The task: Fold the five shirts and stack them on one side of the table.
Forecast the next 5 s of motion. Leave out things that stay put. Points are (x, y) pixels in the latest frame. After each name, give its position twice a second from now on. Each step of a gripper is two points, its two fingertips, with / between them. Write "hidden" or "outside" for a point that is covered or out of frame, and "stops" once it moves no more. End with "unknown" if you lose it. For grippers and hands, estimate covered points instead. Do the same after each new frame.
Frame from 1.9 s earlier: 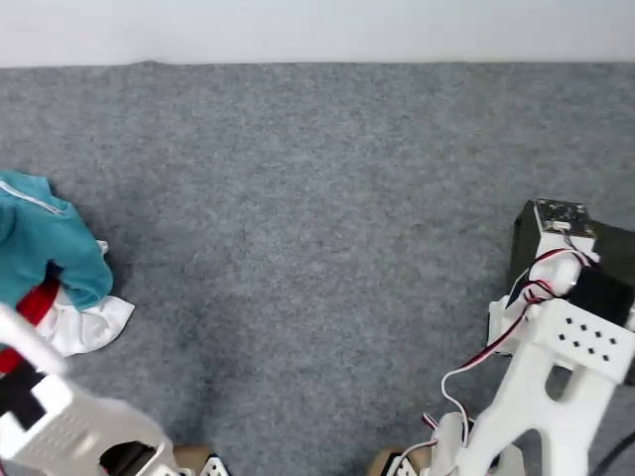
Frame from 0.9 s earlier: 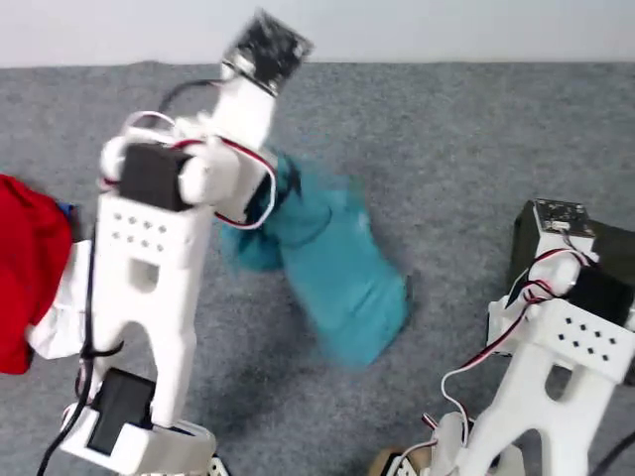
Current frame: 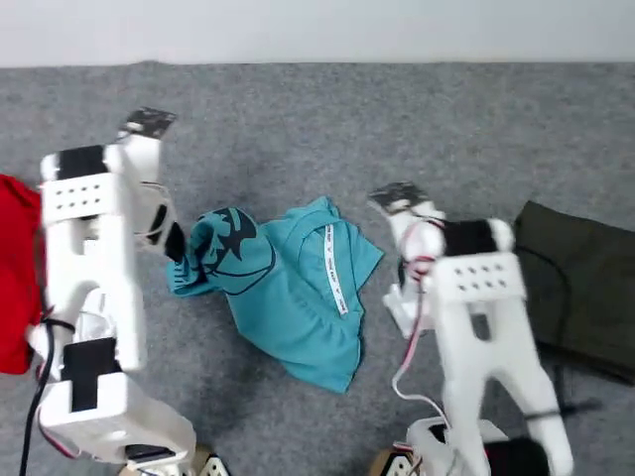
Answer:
teal printed t-shirt: (290, 285) (290, 285) (287, 280) (286, 251) (288, 232) (289, 231) (289, 231) (289, 231) (283, 231) stops
left gripper: (157, 254)/(180, 262) (79, 246)/(103, 250) (31, 263)/(54, 263) (12, 270)/(35, 268) stops
right gripper: (415, 332)/(435, 325) (323, 327)/(337, 321) (299, 312)/(310, 308) (324, 241)/(332, 238) (358, 200)/(370, 194) (363, 224)/(376, 218) (359, 263)/(370, 259) (355, 301)/(364, 299) (335, 282)/(344, 279) (318, 259)/(326, 255) (324, 233)/(333, 228)

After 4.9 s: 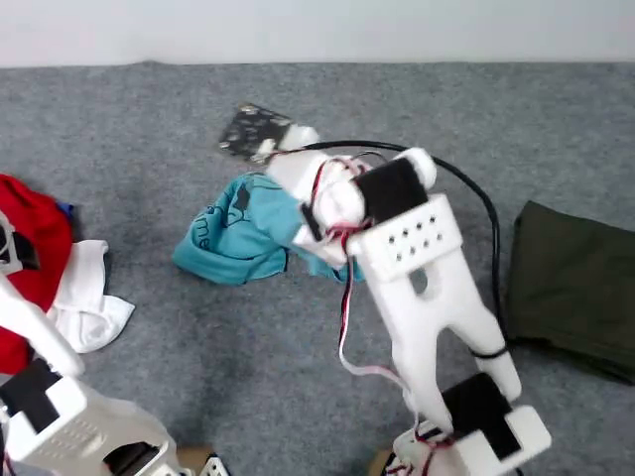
teal printed t-shirt: (278, 228) (287, 237) (290, 240) (290, 240) (288, 236) (287, 233) (296, 231) (311, 233) (316, 227) (309, 232) (309, 233)
left gripper: (12, 270)/(35, 268) (27, 279)/(50, 277) (26, 279)/(48, 277) (37, 271)/(61, 268) (52, 264)/(76, 263) (67, 256)/(90, 258) (126, 252)/(150, 258) (222, 276)/(244, 287) (205, 230)/(215, 235) (181, 215)/(202, 221) (197, 255)/(223, 266)
right gripper: (314, 229)/(321, 225) (384, 253)/(400, 248) (397, 260)/(414, 254) (383, 293)/(399, 283) (389, 267)/(401, 260) (394, 242)/(404, 237) (421, 233)/(429, 230) (457, 227)/(465, 225) (466, 221)/(474, 219) (470, 216)/(478, 214) (470, 215)/(478, 213)

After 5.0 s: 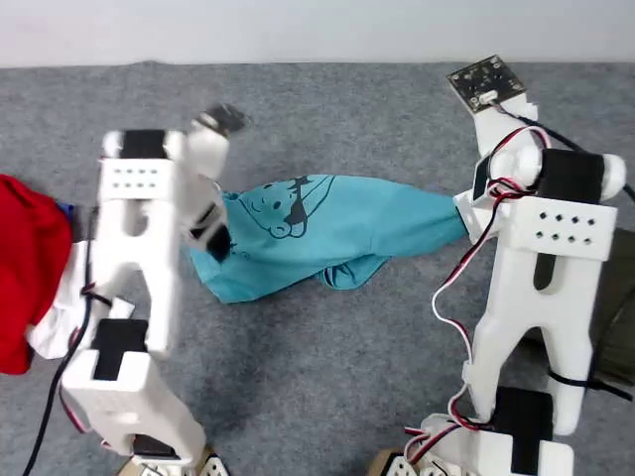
teal printed t-shirt: (309, 233) (309, 233) (313, 231) (329, 226) (315, 235) (305, 255) (296, 274) (294, 277) (295, 277) (299, 274) (314, 242)
left gripper: (195, 253)/(221, 263) (221, 293)/(248, 306) (229, 284)/(236, 290) (190, 226)/(198, 230) (154, 243)/(161, 248) (165, 309)/(173, 315) (170, 335)/(190, 345) (178, 348)/(203, 361) (204, 368)/(226, 383) (214, 358)/(225, 365) (178, 259)/(185, 264)
right gripper: (470, 215)/(478, 213) (470, 215)/(478, 213) (472, 215)/(480, 213) (475, 211)/(483, 209) (470, 206)/(477, 204) (451, 219)/(459, 217) (440, 229)/(447, 226) (439, 229)/(447, 226) (443, 227)/(451, 225) (456, 226)/(464, 223) (476, 197)/(484, 194)

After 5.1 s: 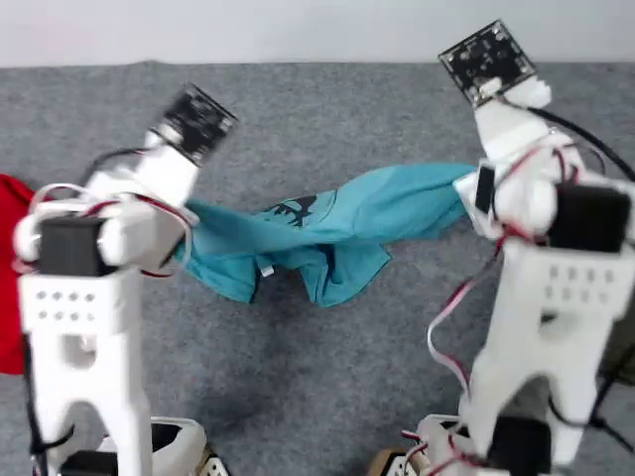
teal printed t-shirt: (317, 234) (315, 195) (311, 182) (339, 193) (325, 243) (307, 233) (302, 206) (305, 223) (310, 251) (310, 265) (307, 271)
left gripper: (169, 235)/(176, 240) (81, 101)/(92, 109) (6, 50)/(20, 75) (13, 86)/(24, 109) (77, 107)/(87, 119) (137, 104)/(145, 111) (151, 88)/(159, 94) (161, 147)/(169, 153) (170, 226)/(177, 231) (169, 266)/(176, 271) (162, 280)/(169, 285)
right gripper: (480, 190)/(488, 187) (539, 115)/(557, 109) (570, 80)/(598, 66) (621, 72)/(624, 63) (550, 107)/(570, 91) (479, 85)/(495, 76) (443, 34)/(457, 20) (435, 105)/(447, 94) (434, 206)/(444, 201) (426, 277)/(435, 274) (414, 326)/(424, 324)

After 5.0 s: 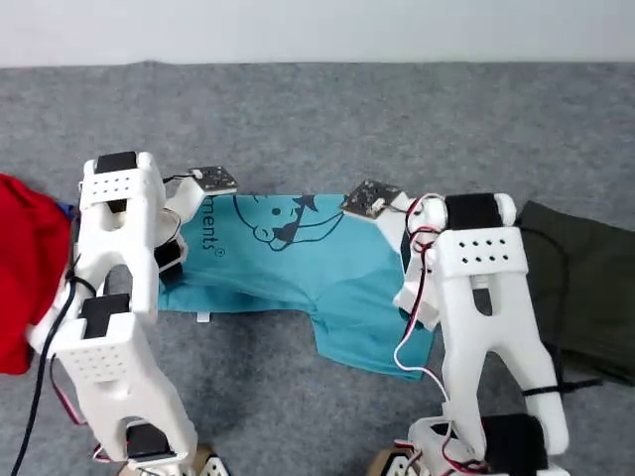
left gripper: (162, 280)/(169, 285) (154, 275)/(169, 282) (138, 262)/(161, 272) (124, 253)/(147, 264) (140, 249)/(164, 257) (263, 264)/(284, 280) (351, 311)/(361, 337) (364, 341)/(370, 367) (366, 350)/(372, 375) (363, 362)/(367, 383) (371, 351)/(375, 358)
right gripper: (414, 326)/(424, 324) (413, 328)/(429, 325) (410, 314)/(433, 311) (407, 309)/(431, 306) (410, 305)/(434, 301) (519, 307)/(542, 311) (595, 347)/(614, 359) (616, 363)/(631, 377) stops

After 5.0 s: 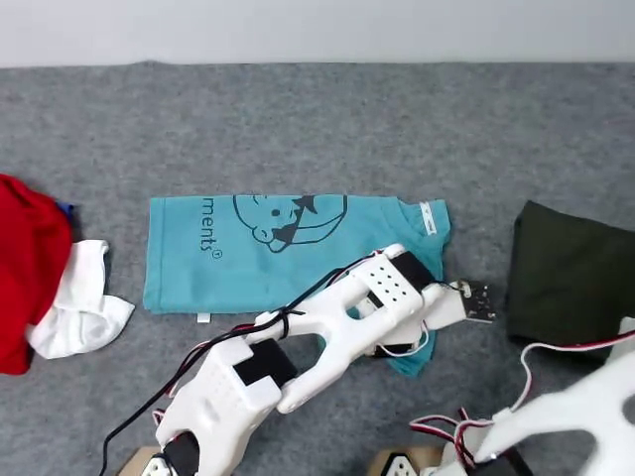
teal printed t-shirt: (304, 268) (298, 256) (296, 255) stops
left gripper: (371, 351)/(375, 358) (378, 297)/(383, 302) (355, 275)/(361, 282) (331, 254)/(340, 261) (308, 233)/(319, 241) (296, 231)/(310, 241) (284, 229)/(301, 241) (276, 223)/(296, 237) (315, 258)/(332, 274) (282, 250)/(300, 263) (227, 208)/(249, 217)

